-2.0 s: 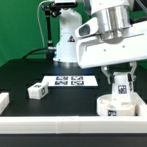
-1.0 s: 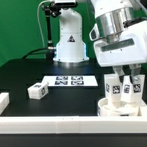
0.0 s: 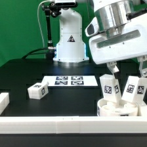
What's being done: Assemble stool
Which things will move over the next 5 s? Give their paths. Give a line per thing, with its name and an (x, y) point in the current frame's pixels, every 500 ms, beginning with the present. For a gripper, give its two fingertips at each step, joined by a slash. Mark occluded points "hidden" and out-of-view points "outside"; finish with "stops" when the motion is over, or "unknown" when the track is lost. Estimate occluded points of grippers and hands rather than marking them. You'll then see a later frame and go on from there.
white round stool seat: (118, 109) (118, 109) (118, 109) (118, 109) (118, 109) (118, 109) (118, 109) (118, 109) (117, 109) (117, 108) (115, 107)
gripper: (120, 78)/(140, 77) (120, 76)/outside (119, 77)/(146, 71) (124, 77)/(146, 71) (129, 77)/(142, 72) (136, 78)/(136, 75) (137, 78)/(130, 76) (142, 80)/(129, 79) (142, 85)/(129, 82) (138, 85)/(131, 83) (132, 86)/(129, 83)

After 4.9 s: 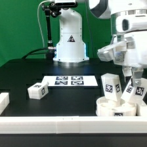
white round stool seat: (116, 108) (113, 107) (113, 106) (116, 106) (117, 107) (117, 107) (118, 108) (117, 107) (117, 106) stops
white tagged stool leg: (135, 91) (130, 92) (128, 93) (130, 93) (129, 94) (128, 94) (125, 94) (122, 93) (120, 93) stops
white tagged stool leg: (112, 89) (113, 88) (113, 87) (116, 87) (114, 88) (114, 88) (114, 89) (119, 88) (121, 87) stops
gripper: (134, 85)/(130, 83) (124, 87)/(126, 84) (119, 87)/(127, 84) (119, 88)/(131, 85) (120, 88)/(133, 85) (119, 88)/(133, 85) (121, 87)/(135, 86) (122, 86)/(133, 86) (121, 86)/(133, 86) (119, 77)/(138, 75) (118, 75)/(139, 72)

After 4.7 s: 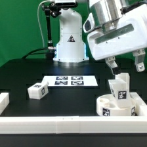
gripper: (118, 74)/(137, 71) (117, 75)/(142, 70) (118, 75)/(146, 70) (120, 76)/(144, 70) (122, 76)/(140, 72) (128, 76)/(134, 72) (135, 80)/(129, 76) (133, 82)/(122, 77) (128, 86)/(118, 80) (125, 86)/(120, 83) (124, 86)/(120, 83)

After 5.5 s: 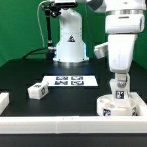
white round stool seat: (117, 106) (117, 106) (118, 109) (118, 109) (118, 109) (118, 109) (118, 109) (118, 108) (118, 107) (117, 107) (116, 107)
white tagged stool leg: (120, 93) (122, 94) (130, 93) (131, 93) (131, 93) (132, 93) (133, 93) (135, 93) (136, 93) (134, 94) (133, 94)
white tagged stool leg: (122, 87) (121, 87) (110, 89) (108, 91) (108, 91) (110, 90) (112, 89) (112, 89) (110, 88) stops
gripper: (122, 86)/(123, 83) (120, 86)/(127, 83) (124, 85)/(136, 83) (124, 85)/(138, 83) (124, 84)/(138, 84) (125, 84)/(138, 84) (127, 83)/(137, 85) (131, 83)/(136, 85) (134, 82)/(135, 86) (135, 82)/(133, 87) (125, 68)/(127, 73)

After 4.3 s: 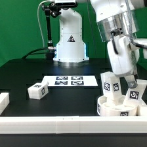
gripper: (135, 83)/(133, 86) (133, 75)/(132, 82) (109, 66)/(113, 70) (108, 67)/(114, 71) (68, 76)/(76, 79) (69, 77)/(78, 79) (59, 81)/(81, 82) (49, 82)/(73, 82) (31, 84)/(52, 85) (23, 85)/(43, 87) (22, 88)/(41, 90)

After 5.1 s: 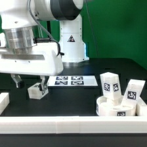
white tagged stool leg: (38, 90) (38, 90) (38, 90) (38, 90) (38, 90) (38, 90) (40, 91) (56, 79) (64, 73) (71, 73) (77, 73)
gripper: (22, 88)/(41, 90) (22, 88)/(39, 90) (24, 87)/(41, 88) (27, 91)/(44, 93) (29, 91)/(46, 94) (32, 93)/(45, 94) (34, 93)/(42, 94) (43, 74)/(52, 75) (58, 74)/(68, 76) (64, 74)/(74, 75) (70, 73)/(82, 73)

